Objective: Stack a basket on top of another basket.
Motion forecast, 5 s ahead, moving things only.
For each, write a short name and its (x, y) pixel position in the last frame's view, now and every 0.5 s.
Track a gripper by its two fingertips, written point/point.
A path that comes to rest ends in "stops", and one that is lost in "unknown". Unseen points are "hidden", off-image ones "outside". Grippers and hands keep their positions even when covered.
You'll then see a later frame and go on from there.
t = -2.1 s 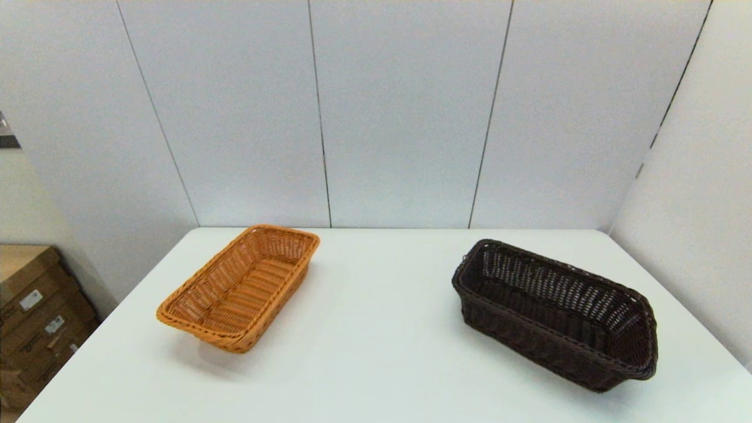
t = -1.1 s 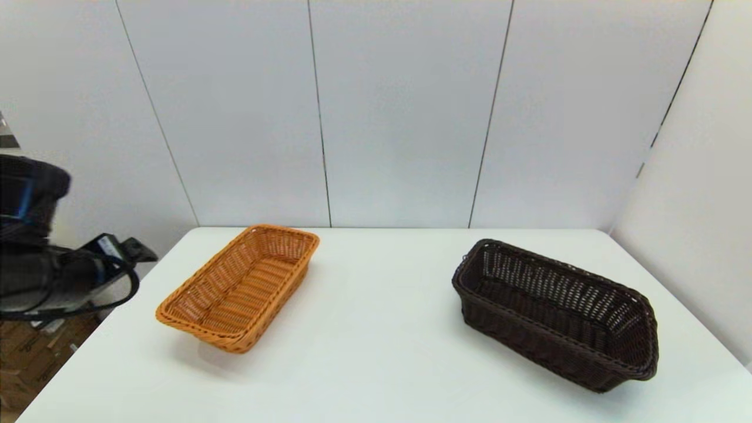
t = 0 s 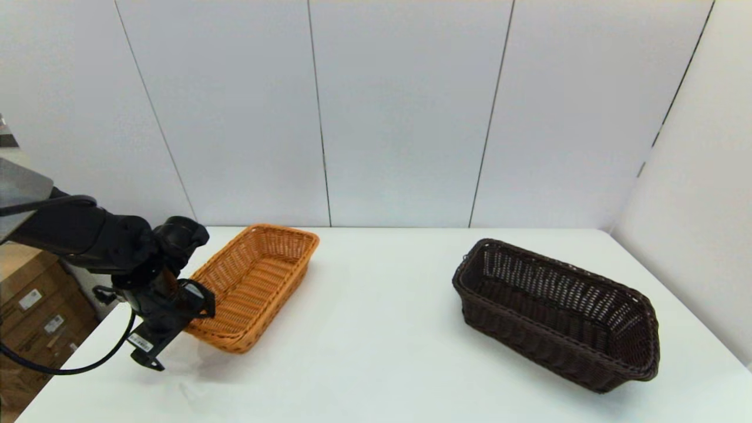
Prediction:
orange wicker basket: (240, 289) (240, 290) (244, 292) (262, 288) (279, 284) (293, 336) (315, 341) (338, 335) (351, 343) (355, 342) (360, 345)
robot's left gripper: (163, 362)/(208, 315) (185, 355)/(208, 331) (199, 347)/(205, 340) (216, 318)/(222, 311) (208, 322)/(215, 315) (212, 344)/(219, 342) (239, 327)/(246, 326) (265, 323)/(272, 321) (276, 333)/(283, 332) (281, 334)/(287, 333) (278, 337)/(295, 334)

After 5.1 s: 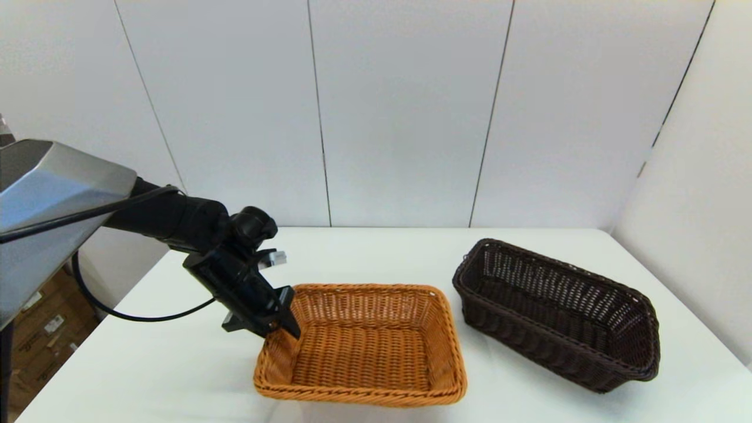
robot's left gripper: (277, 337)/(298, 333) (268, 325)/(306, 318) (223, 291)/(274, 286) (117, 310)/(188, 299) (3, 394)/(82, 385) outside outside outside outside outside outside

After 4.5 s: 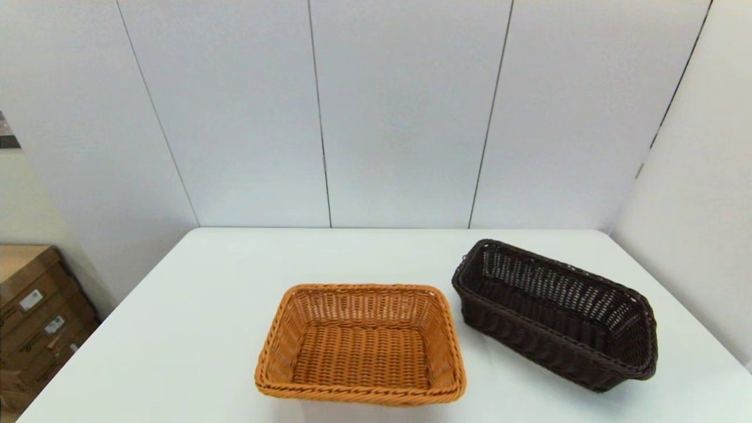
robot's right gripper: outside outside outside outside outside (717, 318)/outside (640, 301)/(719, 311) (612, 306)/(685, 322) (606, 315)/(674, 337) (599, 323)/(662, 348) (601, 328)/(656, 352)

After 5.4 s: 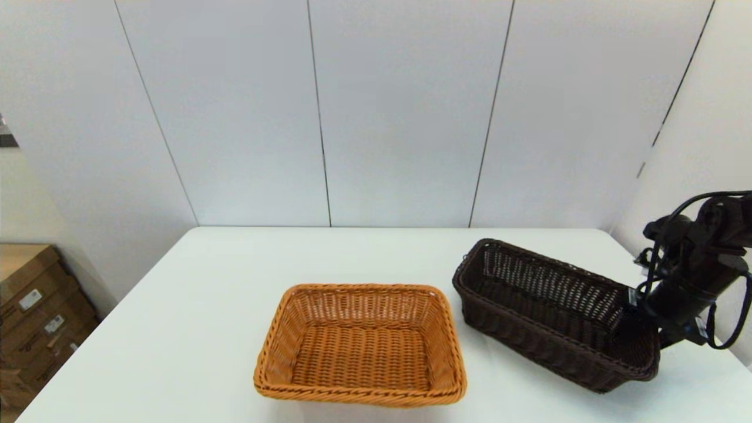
dark brown wicker basket: (555, 315) (562, 313) (582, 293) (601, 273) (594, 266) (541, 279) (465, 292) (406, 284) (387, 292) (380, 294) (373, 296)
robot's right gripper: (615, 334)/(639, 346) (626, 332)/(634, 337) (647, 313)/(654, 319) (668, 302)/(675, 309) (669, 283)/(676, 289) (617, 282)/(624, 287) (543, 286)/(550, 288) (477, 274)/(484, 276) (463, 285)/(470, 287) (451, 294)/(457, 296) (445, 293)/(452, 295)

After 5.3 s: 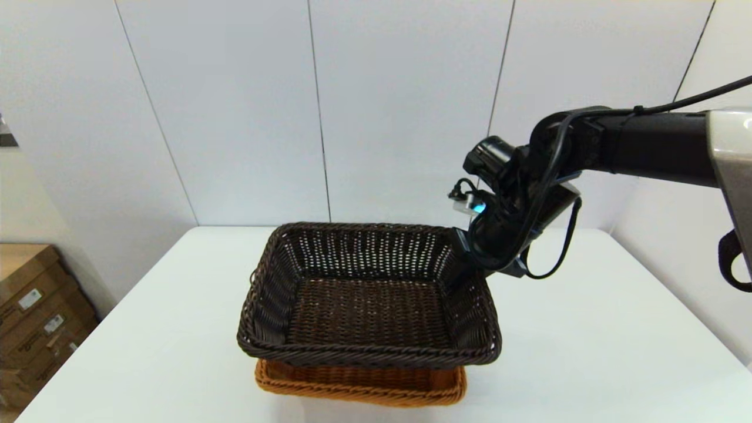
dark brown wicker basket: (369, 297) (367, 286) (365, 295) (363, 310) (360, 317) (358, 320) stops
robot's right gripper: (446, 286)/(453, 288) (442, 277)/(449, 279) (441, 287)/(448, 289) (438, 299)/(445, 301) (435, 304)/(442, 305) (433, 308)/(440, 309) (429, 311)/(443, 313) (418, 302)/(456, 310) (443, 266)/(495, 281) (620, 258)/(673, 291) outside

